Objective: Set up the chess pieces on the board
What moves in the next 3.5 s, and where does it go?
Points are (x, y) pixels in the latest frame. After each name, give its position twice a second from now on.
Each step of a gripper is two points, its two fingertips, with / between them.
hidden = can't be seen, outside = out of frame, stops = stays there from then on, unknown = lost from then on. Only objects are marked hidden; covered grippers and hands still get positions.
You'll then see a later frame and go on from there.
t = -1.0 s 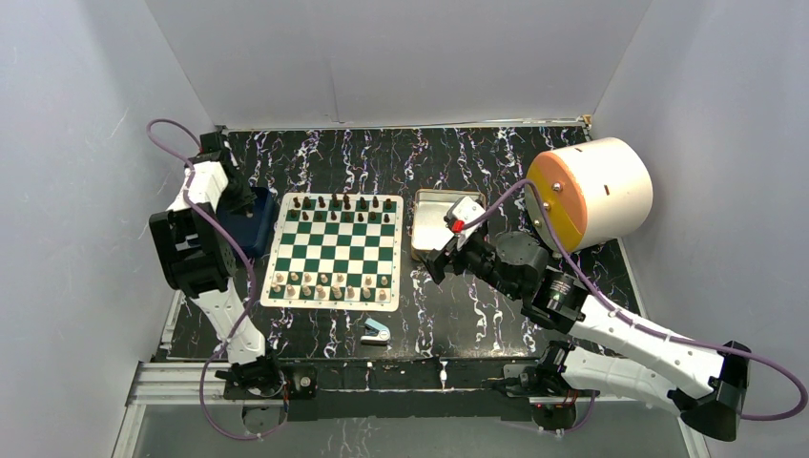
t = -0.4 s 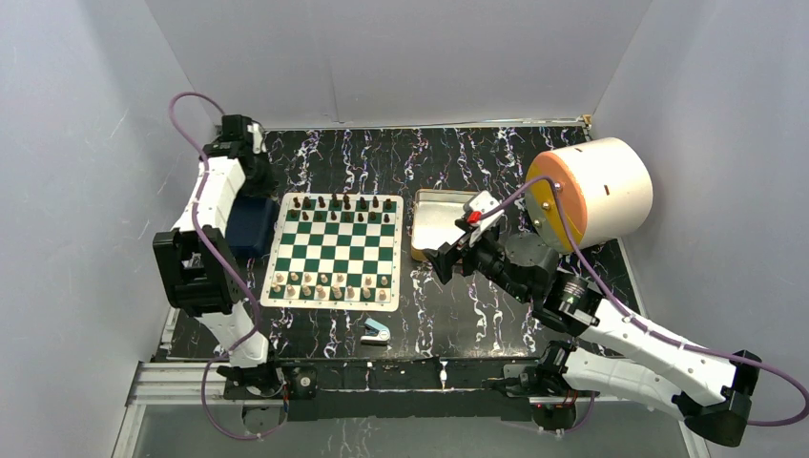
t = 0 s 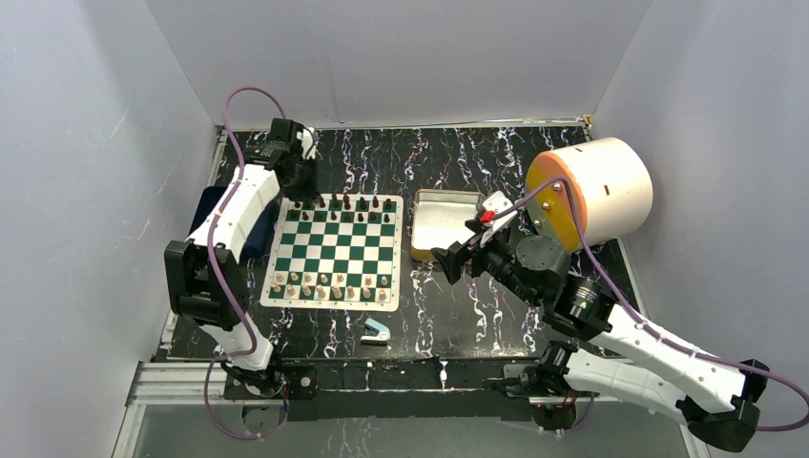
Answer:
robot's left gripper: (314, 200)/(317, 200) (335, 244)/(338, 244) (351, 261)/(354, 262) (353, 272)/(356, 272) (353, 277)/(356, 277) (351, 277)/(358, 278) (362, 240)/(375, 241) (351, 206)/(371, 206)
robot's right gripper: (432, 247)/(465, 222) (440, 245)/(474, 220) (440, 245)/(474, 220) (440, 245)/(474, 220) (440, 245)/(474, 220) (441, 245)/(475, 219) (441, 252)/(475, 233) (433, 250)/(468, 239)

